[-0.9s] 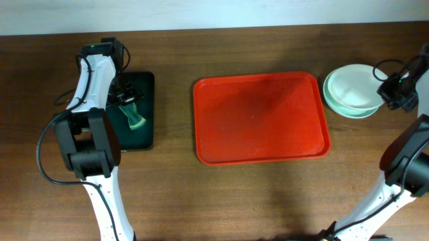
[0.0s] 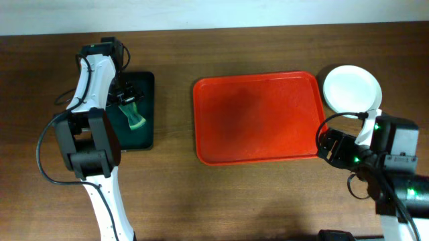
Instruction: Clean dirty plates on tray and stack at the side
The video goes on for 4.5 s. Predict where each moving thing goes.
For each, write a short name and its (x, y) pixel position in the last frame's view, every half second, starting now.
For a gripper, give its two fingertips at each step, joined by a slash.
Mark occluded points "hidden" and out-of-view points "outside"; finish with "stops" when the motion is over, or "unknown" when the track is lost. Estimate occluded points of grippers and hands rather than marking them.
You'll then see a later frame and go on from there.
robot's left gripper: (109, 117)/(137, 105) (109, 117)/(137, 105) (109, 117)/(137, 105) (109, 117)/(137, 105) (90, 87)/(122, 71) (74, 169)/(110, 151) (102, 152)/(138, 148) (102, 155)/(138, 151) (107, 154)/(143, 151) (107, 154)/(143, 151)
robot's right gripper: (320, 138)/(355, 150) (291, 154)/(323, 150) (301, 146)/(336, 144) stops

